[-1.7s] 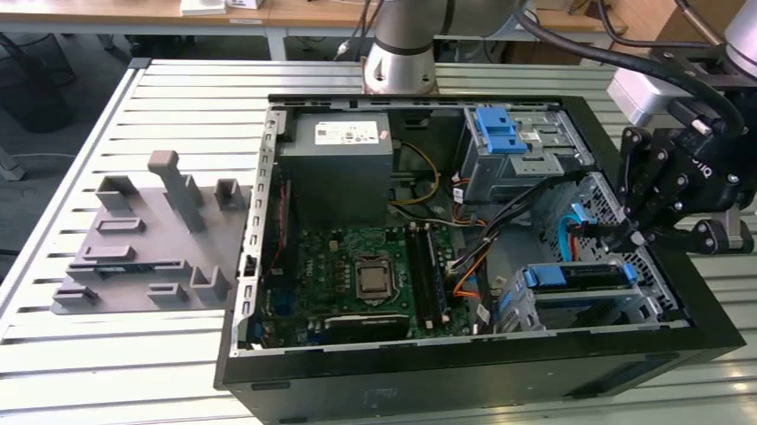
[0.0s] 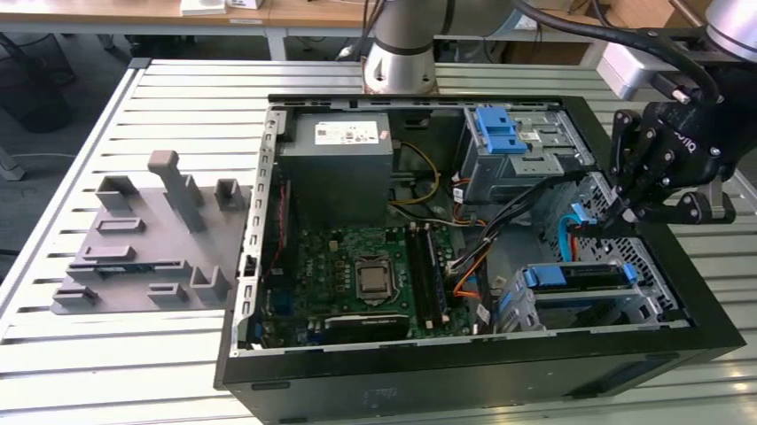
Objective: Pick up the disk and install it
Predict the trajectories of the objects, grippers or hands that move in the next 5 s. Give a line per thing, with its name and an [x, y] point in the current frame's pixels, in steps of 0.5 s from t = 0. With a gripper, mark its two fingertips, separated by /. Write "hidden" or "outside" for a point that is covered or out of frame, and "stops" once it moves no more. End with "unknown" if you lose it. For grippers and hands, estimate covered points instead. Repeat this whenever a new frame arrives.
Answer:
gripper: [614, 225]/[614, 225] [613, 225]/[614, 226] [611, 222]/[615, 230] [606, 219]/[614, 232] [605, 222]/[612, 234] [603, 222]/[611, 234] [603, 224]/[611, 236] [605, 229]/[609, 235] [605, 231]/[607, 235] [605, 236]/[608, 241] [603, 243]/[606, 248]

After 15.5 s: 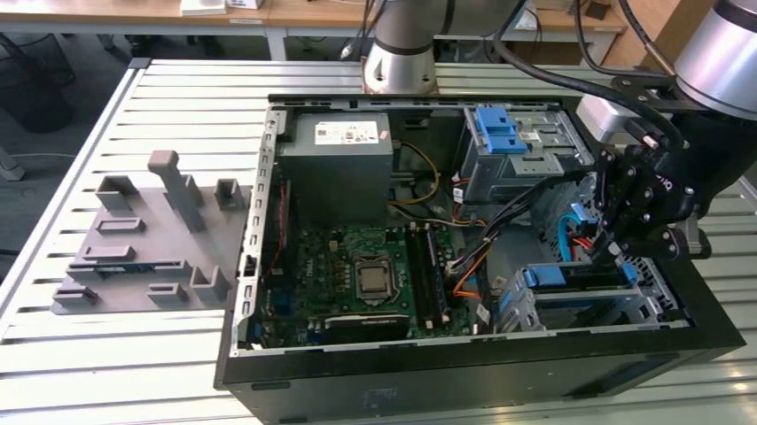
gripper: [601, 257]/[602, 258] [602, 257]/[602, 258] [602, 257]/[602, 258] [602, 257]/[602, 258] [602, 257]/[602, 257] [607, 252]/[607, 253] [607, 250]/[607, 251] [596, 251]/[596, 252] [594, 248]/[594, 248] [597, 236]/[598, 237] [595, 233]/[595, 233]

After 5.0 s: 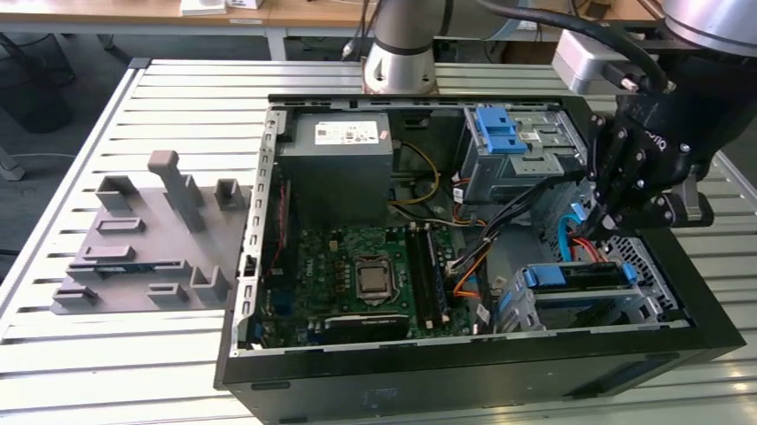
gripper: [595, 233]/[595, 233] [592, 225]/[593, 226] [591, 223]/[591, 223] [590, 222]/[591, 223] [587, 217]/[590, 224] [583, 215]/[590, 227] [580, 219]/[587, 231] [578, 223]/[584, 235] [579, 225]/[583, 233] [573, 217]/[576, 222] [571, 215]/[574, 220]

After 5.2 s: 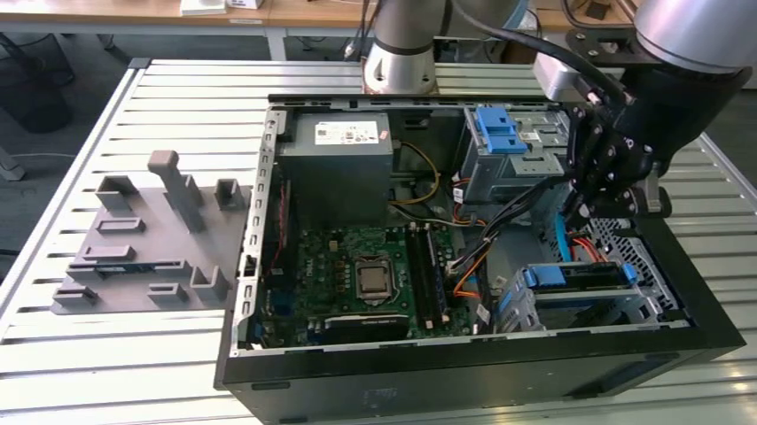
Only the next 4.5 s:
gripper: [572, 218]/[574, 223] [573, 229]/[575, 234] [573, 231]/[575, 236] [574, 235]/[576, 241] [576, 245]/[578, 250] [574, 248]/[576, 254] [574, 252]/[576, 257] stops

